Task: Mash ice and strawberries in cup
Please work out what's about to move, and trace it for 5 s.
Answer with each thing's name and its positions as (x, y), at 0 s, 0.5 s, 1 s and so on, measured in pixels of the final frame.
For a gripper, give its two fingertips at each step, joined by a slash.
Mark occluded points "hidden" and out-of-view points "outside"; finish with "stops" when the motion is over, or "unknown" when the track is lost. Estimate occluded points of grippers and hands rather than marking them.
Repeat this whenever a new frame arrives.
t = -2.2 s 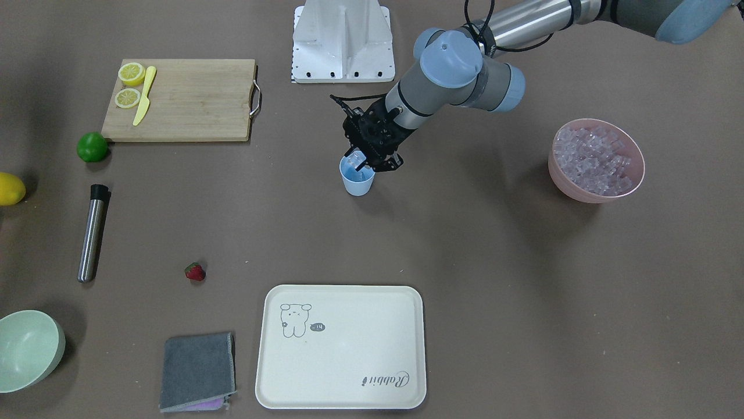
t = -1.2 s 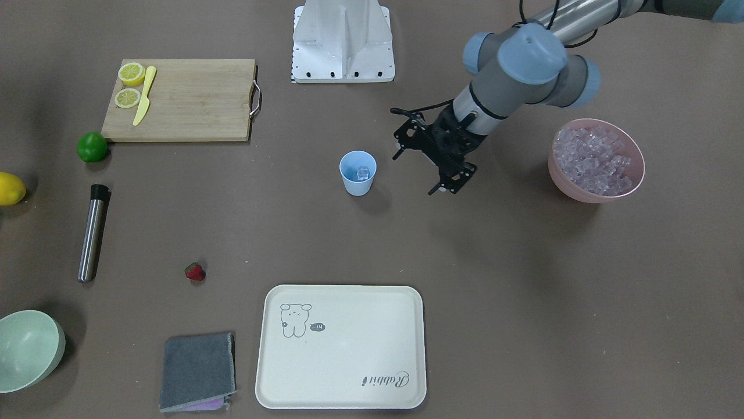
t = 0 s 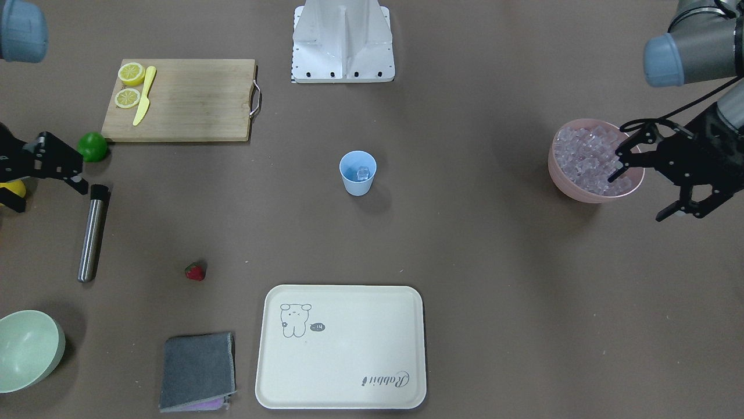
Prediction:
red strawberry: (195, 272) (195, 272) (195, 272) (195, 272) (195, 272) hidden hidden hidden hidden (224, 243) (278, 208)
robot's left gripper: (656, 217)/(612, 181) (728, 216)/(679, 180) outside outside outside outside outside outside outside outside outside
robot's right gripper: (85, 191)/(26, 208) (150, 200)/(96, 218) (187, 227)/(140, 247) (217, 254)/(173, 275) (223, 259)/(180, 280) (216, 263)/(177, 283) (215, 265)/(180, 282) (209, 269)/(195, 277) (204, 270)/(187, 279) (227, 244)/(209, 254) (282, 204)/(267, 215)

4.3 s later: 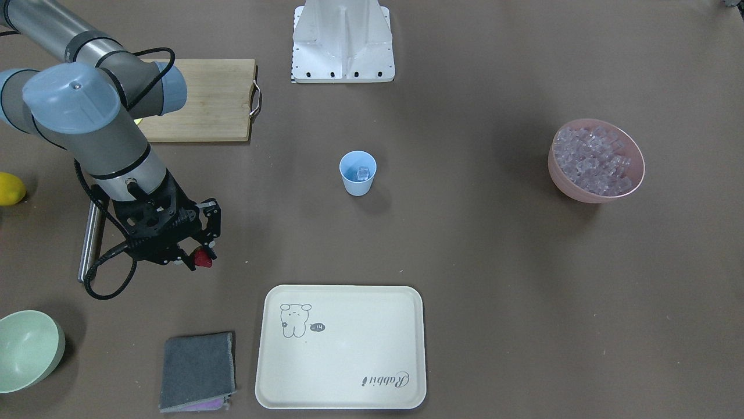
red strawberry: (201, 258) (255, 223) (308, 188) (331, 176) (345, 170) (354, 168) (353, 172) stops
robot's right gripper: (214, 258)/(197, 268) (252, 220)/(236, 231) (319, 186)/(305, 198) (354, 168)/(341, 179) (361, 167)/(349, 177) (367, 163)/(356, 172) (369, 157)/(354, 170) (369, 148)/(337, 176) (320, 170)/(280, 199) (216, 210)/(166, 232) (139, 222)/(84, 233)

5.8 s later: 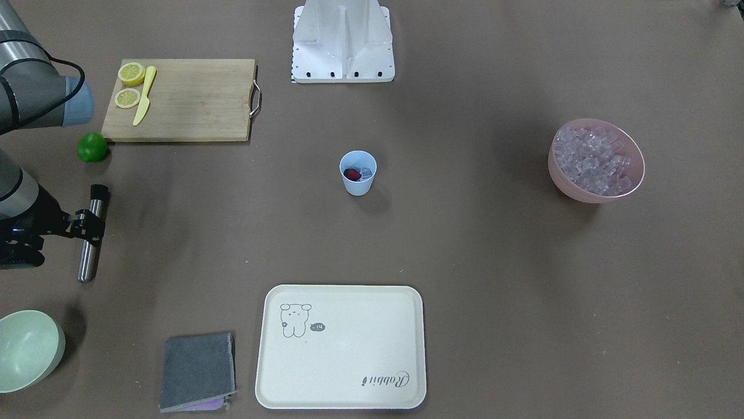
steel muddler with black tip: (93, 233) (93, 233) (93, 233) (93, 233) (93, 233) (93, 233) (94, 233) (95, 233) (83, 236) (69, 239) (91, 225)
robot's right gripper: (99, 243)/(46, 246) (94, 252)/(43, 254) (103, 252)/(55, 254) (105, 253)/(58, 255) (106, 257)/(62, 259) (101, 259)/(71, 259) (97, 259)/(80, 259) (98, 258)/(85, 258) (91, 268)/(76, 269) (69, 275)/(53, 277) (56, 251)/(38, 255)

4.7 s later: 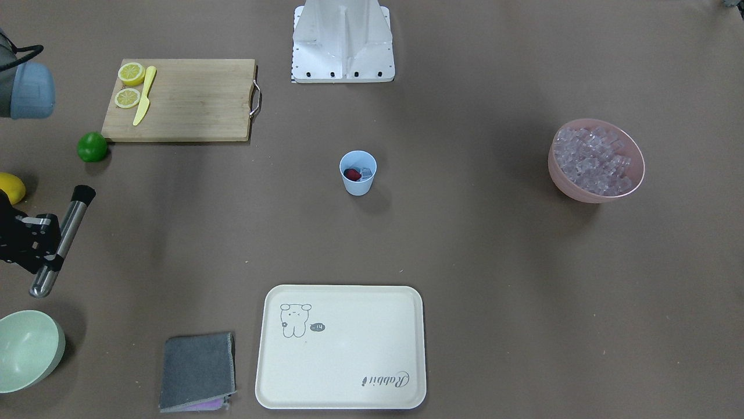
steel muddler with black tip: (63, 241) (110, 214) (156, 188) (210, 169) (272, 159) (331, 149) (338, 151) (345, 152) (352, 154) stops
robot's right gripper: (61, 268)/(43, 271) (60, 238)/(41, 243) (136, 194)/(116, 202) (238, 171)/(220, 180) (303, 142)/(286, 153) (332, 140)/(317, 149) (333, 146)/(318, 153) (349, 142)/(334, 148) (360, 139)/(345, 145) (363, 138)/(349, 144) (365, 140)/(351, 146)

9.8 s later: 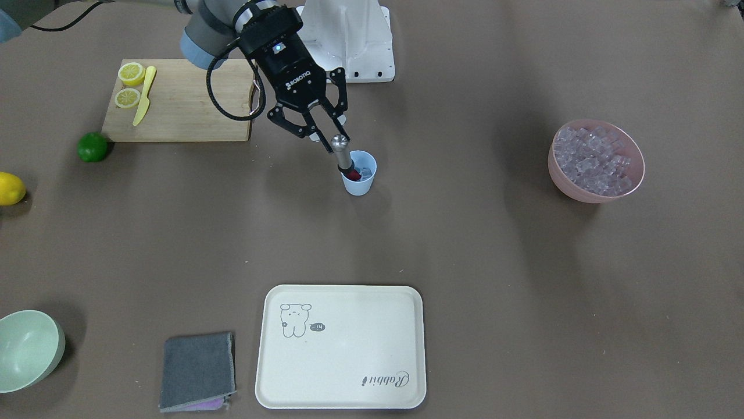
steel muddler with black tip: (344, 155) (252, 184) (161, 213) (105, 229) (84, 232) (90, 229) (99, 225) stops
robot's right gripper: (349, 144)/(336, 153) (277, 200)/(262, 209) (165, 235)/(151, 243) (75, 250)/(64, 255) (69, 258)/(59, 260) (98, 250)/(88, 252) (100, 249)/(89, 251) (91, 249)/(60, 256) (28, 258)/outside outside outside

